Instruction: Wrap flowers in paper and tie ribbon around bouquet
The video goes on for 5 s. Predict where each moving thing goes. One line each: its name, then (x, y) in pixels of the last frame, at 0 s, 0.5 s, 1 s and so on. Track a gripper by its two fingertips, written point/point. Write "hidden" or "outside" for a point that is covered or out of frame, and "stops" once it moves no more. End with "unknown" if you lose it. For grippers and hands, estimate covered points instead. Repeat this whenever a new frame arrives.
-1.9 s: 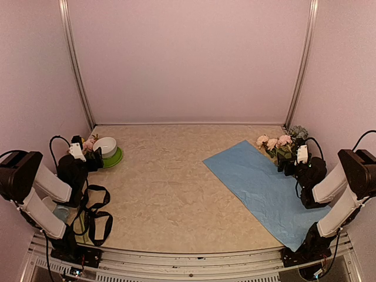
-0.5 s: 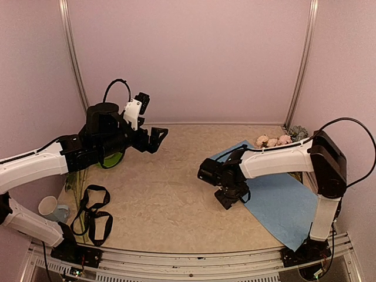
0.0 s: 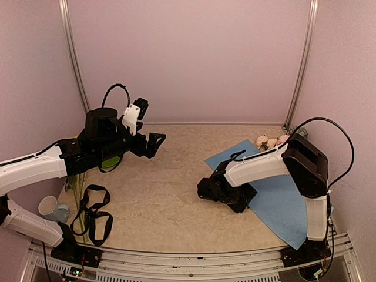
blue wrapping paper: (269, 190) (248, 189) (228, 189) (211, 188) (208, 187) (205, 186) (201, 186) (194, 188) (188, 188) (187, 176) (191, 172)
robot's left gripper: (142, 125)/(164, 137) (145, 126)/(166, 138) (144, 126)/(166, 138) (144, 127)/(165, 138) (150, 130)/(170, 144) (153, 133)/(172, 149) (153, 134)/(172, 149) (177, 166)/(186, 195) (170, 160)/(177, 168) (174, 145)/(174, 145) (142, 130)/(143, 130)
robot's right gripper: (246, 203)/(253, 194) (250, 191)/(251, 190) (225, 185)/(225, 185) (164, 168)/(172, 169) (222, 163)/(237, 165) (248, 201)/(256, 204) (239, 195)/(239, 195) (199, 158)/(199, 158) (181, 144)/(181, 144) (241, 136)/(256, 143) (269, 143)/(285, 148)

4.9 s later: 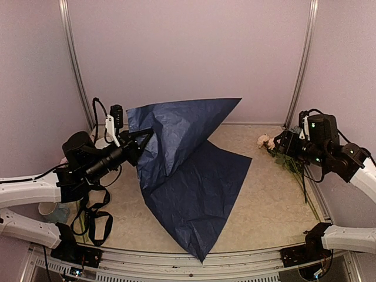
blue wrapping paper: (190, 170) (196, 181) (202, 192) (205, 198) (204, 193) (203, 187) stops
pale peach flower stem: (282, 161) (282, 161) (282, 161) (282, 161) (282, 161) (282, 161) (282, 161) (282, 161) (282, 161) (283, 159) (284, 146)
robot's left gripper: (153, 131)/(153, 131) (134, 152)/(134, 152) (136, 168)/(137, 167) (126, 153)/(145, 150) (134, 182)/(147, 184) (136, 186)/(148, 189) (145, 147)/(164, 153) (153, 143)/(173, 151) (151, 145)/(170, 153) stops
robot's right gripper: (274, 140)/(290, 147) (250, 167)/(266, 168) (250, 184)/(266, 183) (251, 188)/(264, 186) (248, 197)/(262, 195) (253, 180)/(266, 178) (288, 177)/(296, 177) (295, 180)/(302, 178) (294, 178)/(299, 176) (293, 177)/(297, 175) (294, 174)/(295, 173)

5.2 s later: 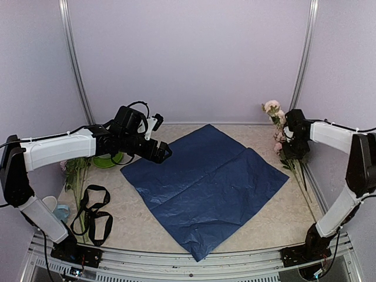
pale peach flower stem: (285, 136) (259, 109) (202, 133) (203, 151) (206, 157) stops
blue hydrangea stem: (298, 153) (298, 153) (298, 153) (298, 153) (298, 153) (298, 153) (298, 153) (300, 147) (288, 120) (215, 116) (209, 127)
robot's left gripper: (152, 146)/(171, 154) (152, 146)/(171, 154) (150, 146)/(169, 153) (150, 146)/(169, 153) (150, 145)/(169, 152) (149, 144)/(168, 152) (149, 144)/(168, 152) (149, 144)/(168, 152) (150, 144)/(169, 152) (158, 150)/(175, 157) (158, 153)/(173, 157)
robot's right gripper: (293, 155)/(293, 154) (253, 131)/(253, 131) (199, 154)/(199, 154) (200, 162)/(200, 162) (237, 140)/(246, 143) (299, 167)/(310, 170) (301, 175)/(307, 176) (305, 174)/(306, 175) (308, 131)/(309, 131) (218, 144)/(219, 144) (194, 163)/(195, 164)

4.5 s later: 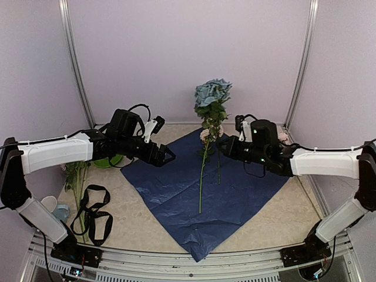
blue hydrangea stem: (214, 116) (208, 128) (203, 139) (199, 149) stops
pink flower stem: (292, 168) (292, 168) (292, 168) (292, 168) (292, 168) (295, 169) (270, 156) (222, 141) (207, 145) (208, 147) (209, 148)
robot's right gripper: (218, 144)/(219, 144) (194, 163)/(195, 164) (197, 167)/(204, 169) (264, 148)/(285, 154) (294, 175)/(306, 177) (297, 177)/(298, 177) (287, 145)/(288, 145) (212, 160)/(213, 160) (204, 149)/(204, 150) (207, 155)/(207, 155) (207, 154)/(207, 154)

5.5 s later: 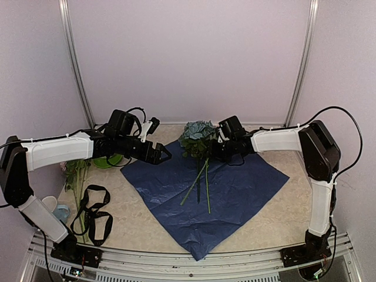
pink flower stem: (210, 159) (217, 159) (220, 159) (223, 160) (228, 164) (217, 148) (215, 150) (222, 152) (225, 154) stops
robot's left gripper: (155, 152)/(171, 156) (155, 152)/(171, 156) (165, 160)/(179, 168) (161, 165)/(176, 173) (160, 162)/(175, 170) (158, 160)/(174, 168) (157, 159)/(173, 167) (140, 147)/(158, 153) (78, 147)/(91, 144) (79, 171)/(89, 170) (83, 177)/(86, 177)
robot's right gripper: (205, 154)/(212, 156) (210, 154)/(219, 155) (227, 151)/(240, 154) (225, 152)/(237, 156) (230, 149)/(231, 149) (217, 129)/(218, 129) (210, 134)/(218, 136) (214, 130)/(233, 130) (221, 135)/(241, 133) (222, 146)/(241, 143) (224, 149)/(243, 145)

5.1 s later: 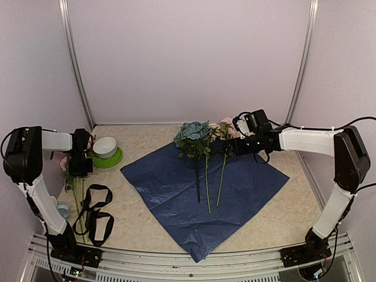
pink rose stem: (83, 169) (67, 106) (91, 66) (143, 90) (196, 114) (207, 136) (213, 149) (215, 153) stops
yellow flower stem: (79, 179) (79, 179) (79, 179) (79, 179) (79, 179) (79, 179) (79, 179) (79, 178) (80, 178) (79, 162) (75, 113)
black ribbon: (95, 214) (95, 214) (95, 214) (95, 214) (95, 214) (95, 214) (95, 214) (96, 214) (97, 214) (100, 213) (106, 208)
robot's left gripper: (83, 176)/(84, 176) (67, 132)/(68, 132) (114, 93)/(115, 93) (155, 97)/(155, 97) (128, 112)/(151, 108) (120, 120)/(144, 116) (99, 127)/(122, 120) (71, 165)/(89, 157) (73, 180)/(83, 178) (80, 178)/(81, 178) (72, 123)/(73, 123)
robot's right gripper: (224, 150)/(244, 146) (227, 144)/(246, 140) (171, 146)/(181, 131) (149, 139)/(150, 138) (193, 155)/(193, 155) (206, 173)/(206, 173) (206, 175)/(215, 176) (212, 171)/(224, 169) (216, 171)/(229, 168) (218, 170)/(230, 166) (218, 166)/(231, 162)

